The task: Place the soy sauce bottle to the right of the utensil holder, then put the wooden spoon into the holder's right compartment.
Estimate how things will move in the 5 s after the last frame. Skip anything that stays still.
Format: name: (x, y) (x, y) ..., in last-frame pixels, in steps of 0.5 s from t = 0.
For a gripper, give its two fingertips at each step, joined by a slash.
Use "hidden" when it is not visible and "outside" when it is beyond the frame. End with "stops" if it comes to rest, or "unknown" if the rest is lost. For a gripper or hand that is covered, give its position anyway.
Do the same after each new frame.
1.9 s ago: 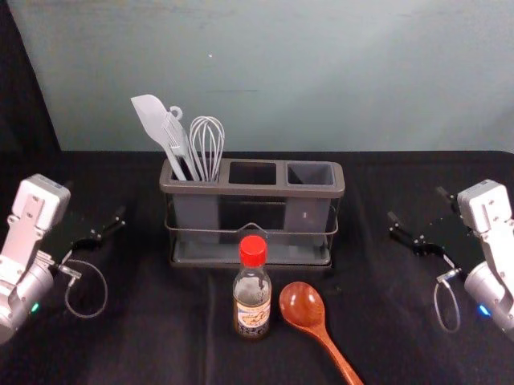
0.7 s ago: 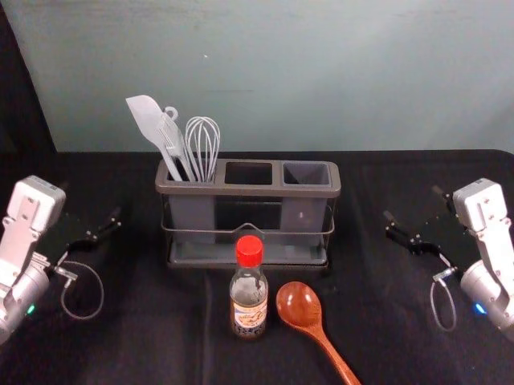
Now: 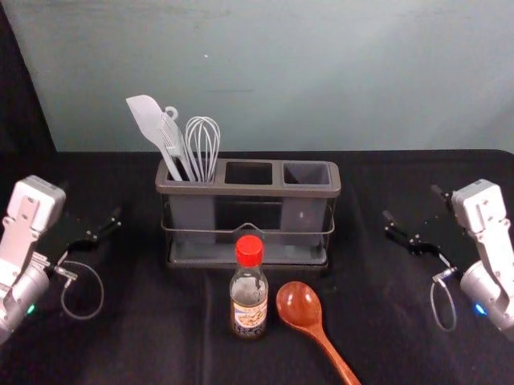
robot's right gripper: (389, 215)/(435, 189) (396, 217)/(444, 187) (385, 248)/(428, 208) (326, 273)/(358, 225) (277, 285)/(302, 235) (253, 279)/(278, 230) (234, 280)/(258, 232) (221, 277)/(246, 228) (221, 274)/(246, 226) (224, 264)/(241, 233) (228, 258)/(238, 239)

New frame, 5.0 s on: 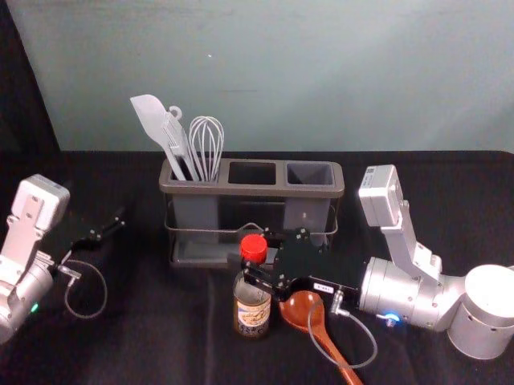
red-capped soy sauce bottle: (252, 289) (264, 277) (310, 278) (356, 279) (391, 267) (404, 246) (397, 222) (382, 213) (369, 212) (369, 214) (369, 217)
robot's right gripper: (228, 258)/(238, 239) (239, 242)/(249, 223) (295, 243)/(305, 223) (348, 243)/(359, 223) (381, 232)/(394, 213) (404, 211)/(418, 196) (390, 179)/(404, 167) (372, 173)/(386, 162) (361, 176)/(375, 166) (360, 179)/(373, 169) (358, 180)/(376, 167)

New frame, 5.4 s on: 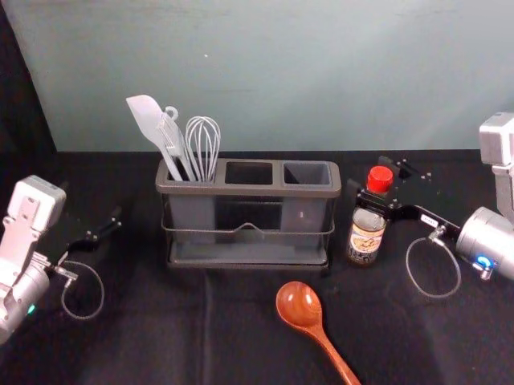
robot's right gripper: (352, 185)/(382, 162) (355, 187)/(392, 160) (380, 174)/(424, 144) (385, 175)/(430, 141) (326, 218)/(363, 185) (296, 299)/(329, 263) (293, 319)/(325, 285) (288, 323)/(320, 291) (284, 319)/(316, 288) (282, 318)/(313, 285) (280, 318)/(311, 283)

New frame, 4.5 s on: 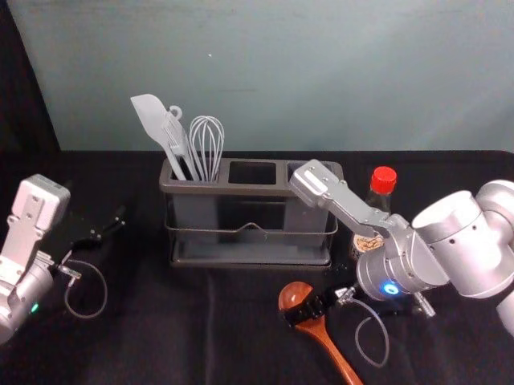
wooden spoon: (318, 330) (318, 330) (318, 330) (318, 330) (318, 330) (318, 330) (318, 330) (317, 326) (315, 316) (311, 276) (307, 213)
robot's right gripper: (282, 318)/(313, 285) (280, 318)/(311, 283) (277, 321)/(307, 285) (277, 325)/(307, 289) (279, 327)/(309, 291) (279, 328)/(309, 292) (281, 325)/(306, 294) (280, 325)/(306, 294) (277, 303)/(304, 271) (272, 253)/(303, 216) (267, 188)/(305, 146)

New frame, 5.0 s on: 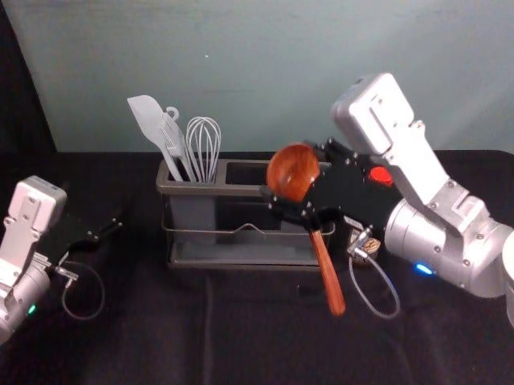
wooden spoon: (307, 213) (304, 145) (298, 88) (292, 81) (294, 98) (296, 95) (297, 83) (292, 83) (289, 100) (298, 112) (306, 124)
robot's right gripper: (267, 188)/(305, 146) (270, 121)/(311, 77) (262, 62)/(302, 20) (258, 56)/(296, 17) (258, 73)/(293, 36) (264, 73)/(301, 37) (261, 52)/(298, 15) (256, 57)/(291, 22) (253, 75)/(287, 40) (265, 88)/(299, 50) (275, 106)/(306, 67)

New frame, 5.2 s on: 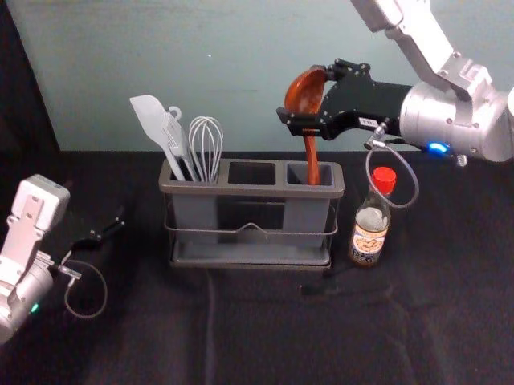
wooden spoon: (308, 131) (309, 146) (310, 162) (311, 177) (313, 180) (321, 180) (323, 171) stops
robot's right gripper: (282, 114)/(313, 75) (295, 134)/(326, 97) (295, 152)/(325, 117) (293, 158)/(322, 124) (291, 160)/(325, 121) (291, 161)/(326, 119) (309, 137)/(353, 94) (349, 123)/(410, 82) (388, 173)/(456, 141) (381, 233)/(445, 209) (379, 256)/(438, 242)

